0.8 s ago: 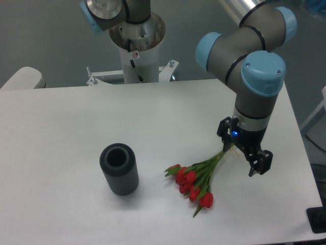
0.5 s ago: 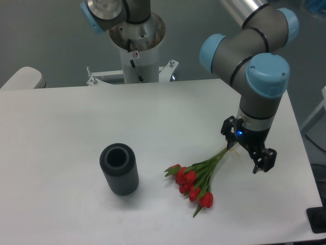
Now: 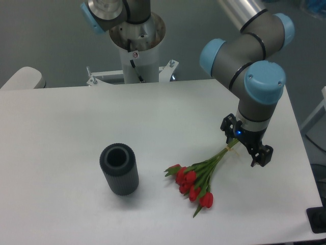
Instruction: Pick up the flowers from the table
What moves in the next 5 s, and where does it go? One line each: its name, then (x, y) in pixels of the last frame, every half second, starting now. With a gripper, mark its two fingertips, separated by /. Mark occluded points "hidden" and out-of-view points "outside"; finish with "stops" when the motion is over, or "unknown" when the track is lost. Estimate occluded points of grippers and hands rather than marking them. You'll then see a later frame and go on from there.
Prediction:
red tulip bouquet: (202, 175) (202, 175) (202, 175) (202, 175) (202, 175) (202, 175) (202, 175) (202, 175) (206, 179) (198, 192) (188, 191)
gripper: (252, 163)/(229, 142) (246, 162)/(223, 143) (228, 162)/(204, 148) (224, 163)/(201, 149) (220, 169)/(198, 154) (218, 170)/(197, 155) (215, 169)/(199, 158) (212, 170)/(206, 166) (216, 171)/(211, 168) (213, 189)/(207, 185) (204, 186)/(198, 182)

